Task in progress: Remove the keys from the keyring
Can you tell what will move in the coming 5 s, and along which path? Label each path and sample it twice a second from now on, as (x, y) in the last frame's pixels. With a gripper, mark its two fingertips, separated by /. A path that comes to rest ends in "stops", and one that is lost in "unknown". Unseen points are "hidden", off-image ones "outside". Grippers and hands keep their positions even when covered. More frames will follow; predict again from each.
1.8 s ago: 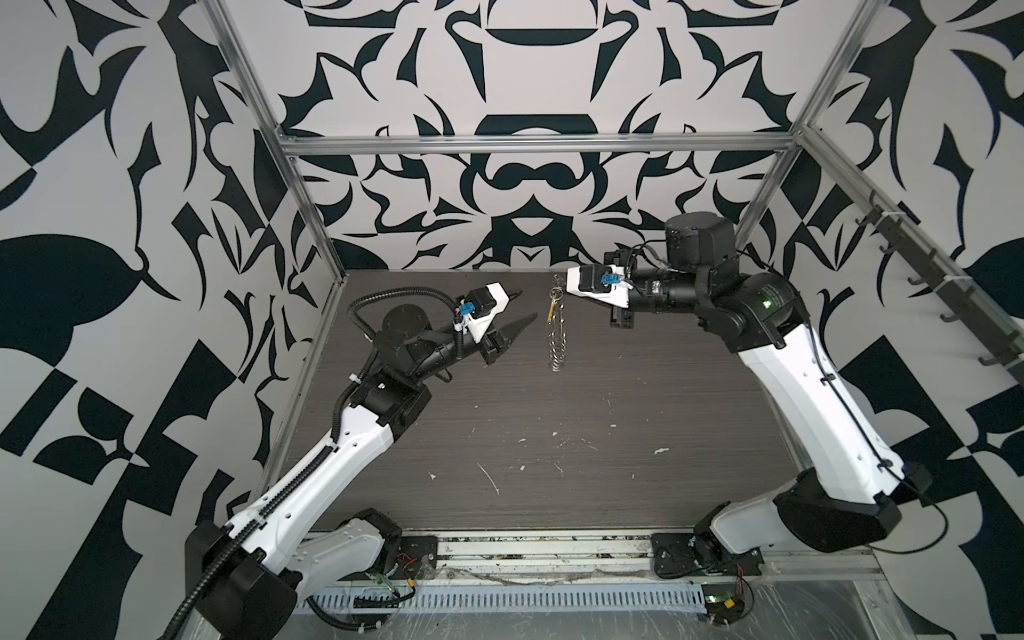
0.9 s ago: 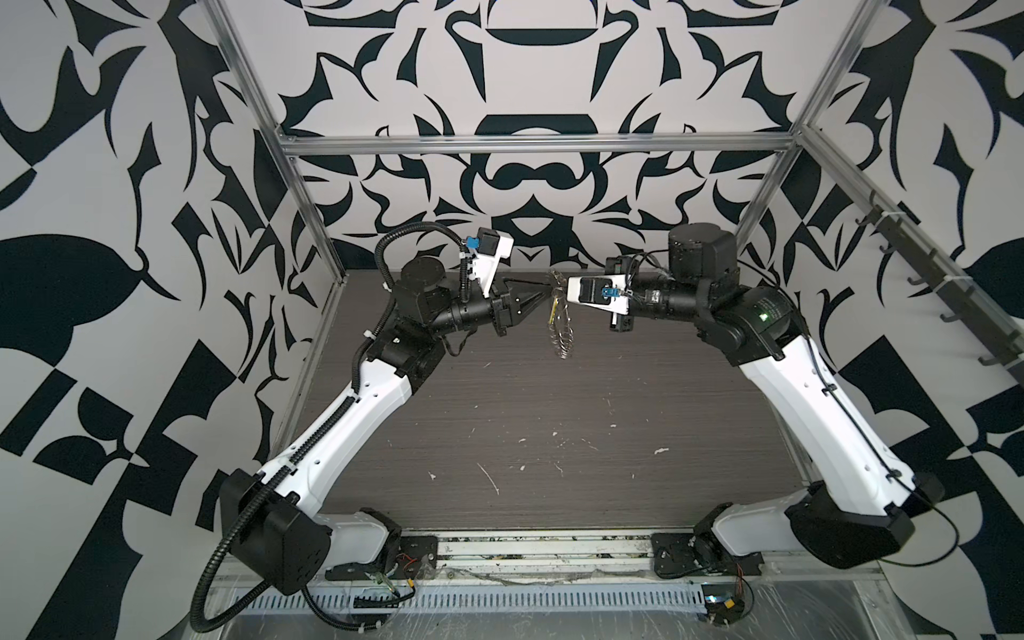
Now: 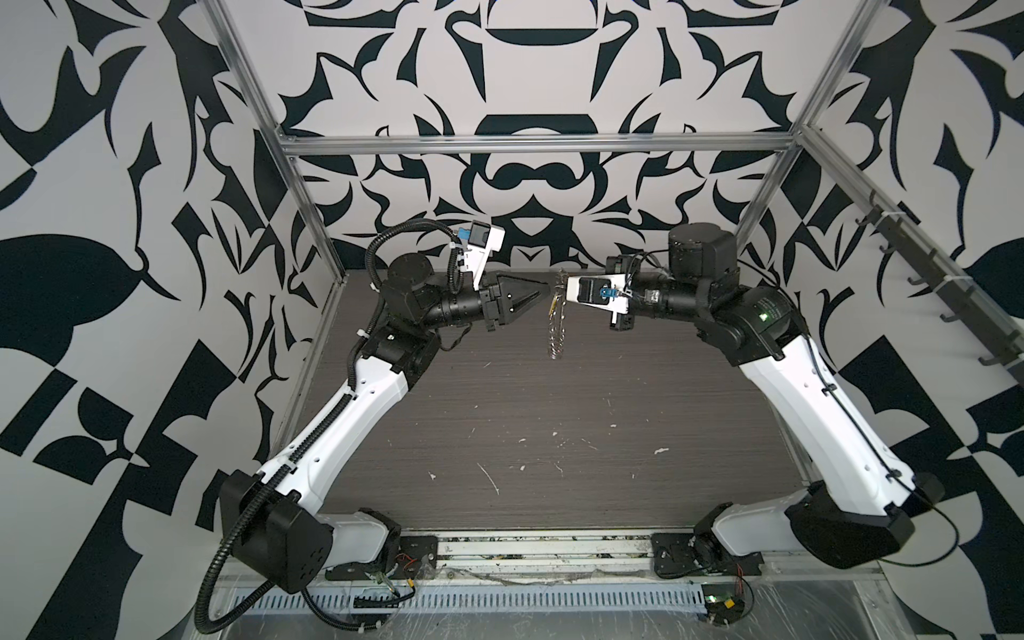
large metal keyring disc with small rings: (557, 315) (557, 315) (556, 316) (553, 318) (549, 320) (545, 322) (548, 327) stops
key with yellow head: (552, 307) (552, 307) (550, 306) (546, 306) (540, 306) (542, 307) (542, 314) (537, 321) (539, 323) (531, 324) (529, 325)
robot's left gripper: (546, 286)/(548, 289) (551, 289)/(553, 292) (552, 291)/(552, 291) (543, 288)/(543, 288) (528, 273)/(528, 273) (527, 299)/(537, 311) (525, 299)/(530, 320) (532, 299)/(536, 312) (540, 302)/(542, 311) (546, 306)/(547, 313) (546, 309)/(546, 310)
robot's right gripper: (564, 289)/(564, 289) (562, 290)/(562, 290) (561, 290)/(561, 290) (559, 290)/(559, 290) (558, 301)/(558, 301) (554, 297)/(554, 297) (554, 304)/(554, 304) stops

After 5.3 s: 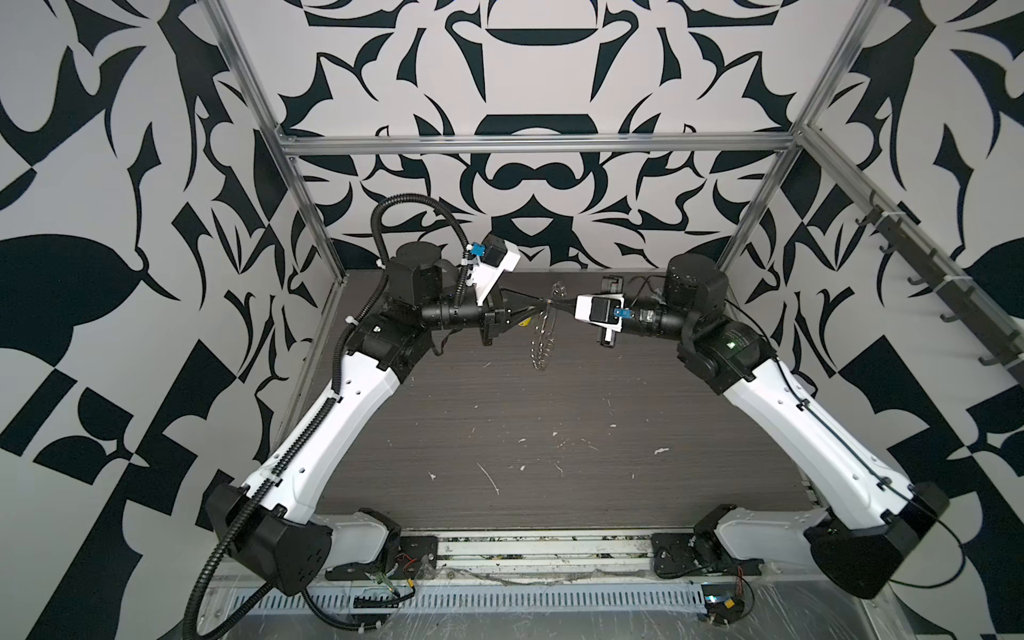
large metal keyring disc with small rings: (546, 326) (535, 343) (546, 349) (564, 359) (554, 368) (541, 364) (549, 358) (567, 348) (556, 325) (560, 305) (574, 295)
robot's left gripper: (543, 302)/(544, 303) (543, 305)/(544, 307) (546, 321)/(547, 322) (550, 335)/(550, 336) (552, 340)/(552, 342) (552, 339)/(553, 341) (549, 334)/(550, 336) (551, 319)/(551, 321) (553, 301)/(554, 303) (563, 279)/(563, 281) (516, 298)/(517, 299)
robot's right gripper: (551, 304)/(551, 304) (547, 321)/(551, 309) (570, 338)/(576, 319) (559, 346)/(560, 330) (560, 342)/(560, 328) (557, 340)/(557, 340) (561, 334)/(561, 334) (561, 308)/(561, 308) (559, 283)/(559, 283) (572, 256)/(572, 256) (583, 255)/(583, 255)

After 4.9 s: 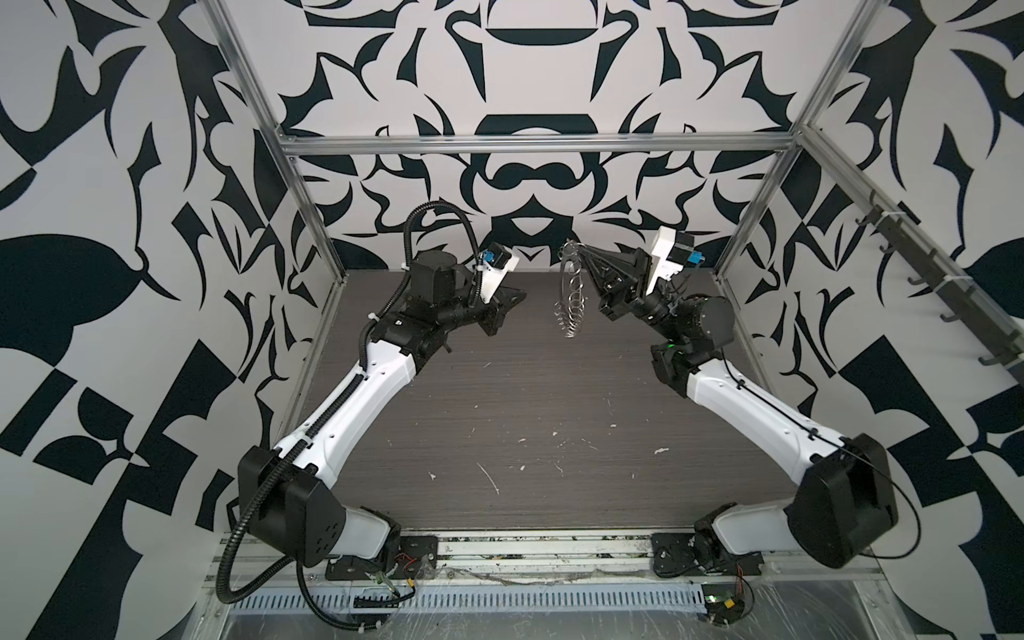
large metal keyring disc with small rings: (570, 290) (602, 329) (634, 368) (633, 378) (632, 389) (639, 405) (609, 388) (592, 375) (603, 391) stops
robot's left gripper: (524, 293)/(525, 294) (470, 329)/(471, 329) (449, 380)/(450, 380) (450, 400)/(452, 400) (440, 379)/(468, 379) (448, 353)/(479, 353) (450, 351)/(482, 353) (450, 351)/(483, 353) (452, 349)/(484, 352) (416, 337)/(458, 335) (365, 361)/(408, 353)
robot's right gripper: (581, 249)/(581, 249) (608, 297)/(608, 297) (640, 342)/(640, 342) (638, 360)/(638, 360) (654, 371)/(654, 371) (665, 392)/(665, 392) (628, 387)/(628, 387) (620, 377)/(620, 377) (630, 406)/(630, 406) (637, 366)/(680, 364) (657, 390)/(698, 394)

